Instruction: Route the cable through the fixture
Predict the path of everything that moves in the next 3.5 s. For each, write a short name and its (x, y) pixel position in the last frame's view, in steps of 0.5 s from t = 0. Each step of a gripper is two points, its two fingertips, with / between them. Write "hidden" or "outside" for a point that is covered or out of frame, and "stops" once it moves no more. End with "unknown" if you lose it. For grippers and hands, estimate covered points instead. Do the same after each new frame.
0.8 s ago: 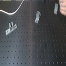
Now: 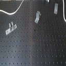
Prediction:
white cable: (31, 7) (32, 7) (32, 7) (32, 7) (32, 7) stops
robot gripper: outside outside (54, 2)/(55, 1) (55, 3)/(55, 2) (55, 4)/(55, 2) (53, 4)/(54, 3) (52, 5)/(52, 4) (50, 6)/(50, 4)

